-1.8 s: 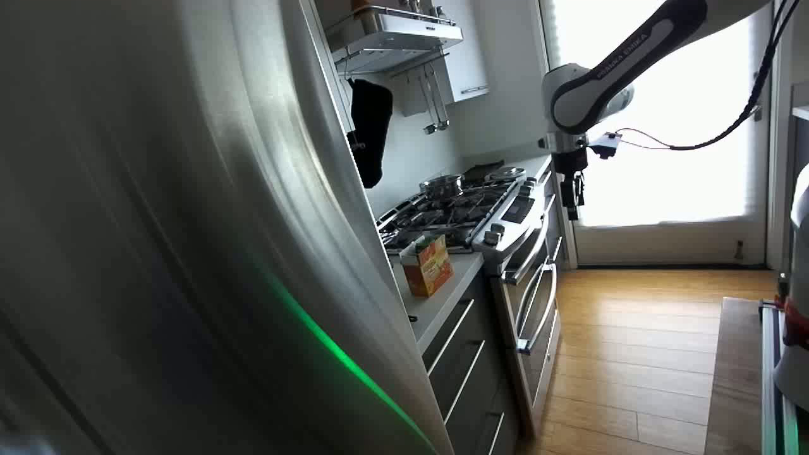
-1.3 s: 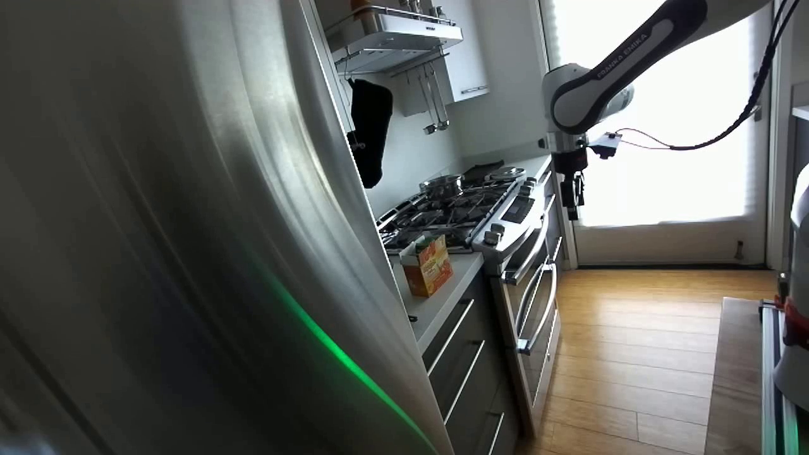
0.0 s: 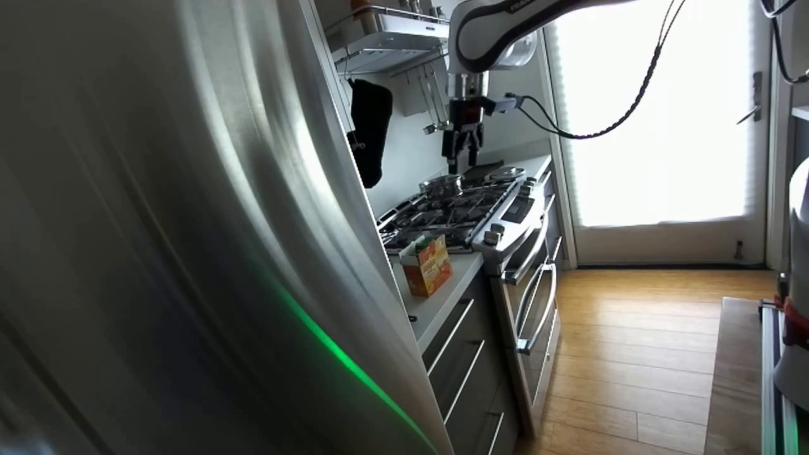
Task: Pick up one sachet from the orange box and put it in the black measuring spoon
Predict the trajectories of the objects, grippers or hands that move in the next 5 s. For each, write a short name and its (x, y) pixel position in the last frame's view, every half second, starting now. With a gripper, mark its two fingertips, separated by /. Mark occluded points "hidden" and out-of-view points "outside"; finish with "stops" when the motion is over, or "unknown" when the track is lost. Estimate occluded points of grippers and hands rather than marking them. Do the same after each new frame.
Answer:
green sachet: (426, 250) (426, 250) (426, 250) (426, 250) (426, 250) (426, 250) (426, 250) (426, 249) (422, 244) (417, 238) (412, 231)
gripper: (472, 166)/(455, 174) (450, 182)/(430, 190) (445, 182)/(425, 189) (432, 204)/(414, 211) (423, 222)/(409, 228) (420, 236)/(414, 239) (424, 241)/(417, 244) (424, 244)/(421, 246) (421, 242)/(421, 242) (415, 229)/(415, 229) (410, 212)/(410, 212)

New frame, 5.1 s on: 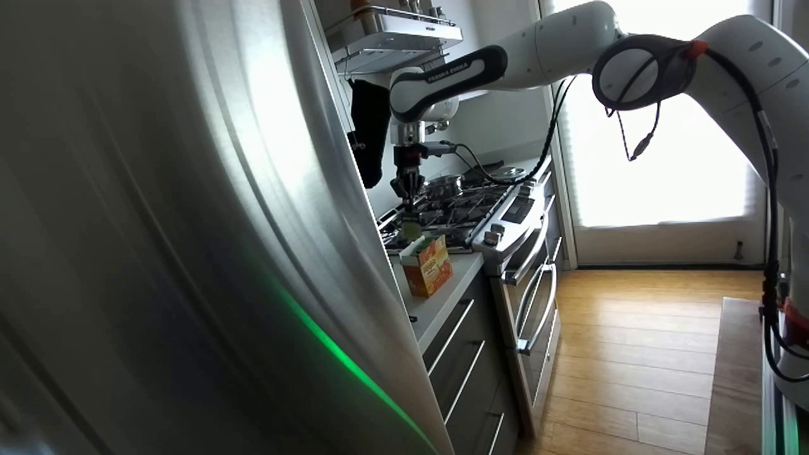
green sachet: (411, 230) (411, 250) (412, 256) (400, 271) (395, 284) (393, 291) hidden hidden hidden hidden hidden
gripper: (410, 211)/(409, 211) (409, 230)/(408, 230) (412, 238)/(411, 238) (401, 251)/(401, 251) (398, 271)/(397, 271) (400, 283)/(400, 283) (399, 289)/(399, 289) (395, 291)/(395, 291) (398, 294)/(396, 294) (409, 294)/(390, 293) (434, 288)/(405, 293)

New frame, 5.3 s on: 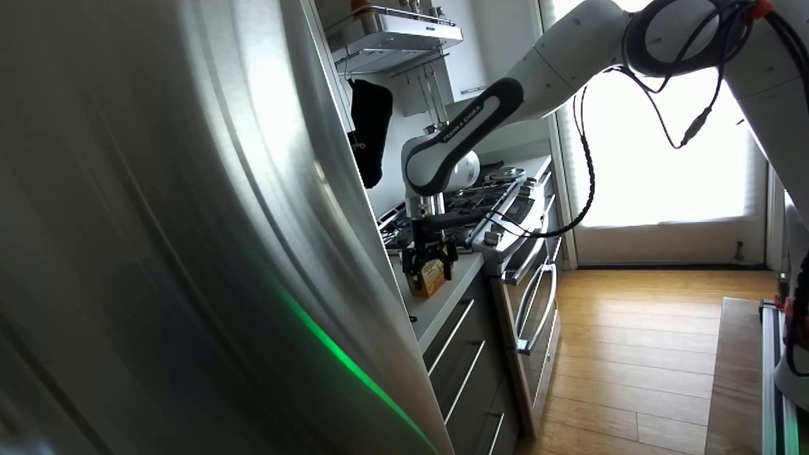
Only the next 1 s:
gripper: (447, 280)/(420, 289) (447, 255)/(426, 270) (447, 234)/(432, 254)

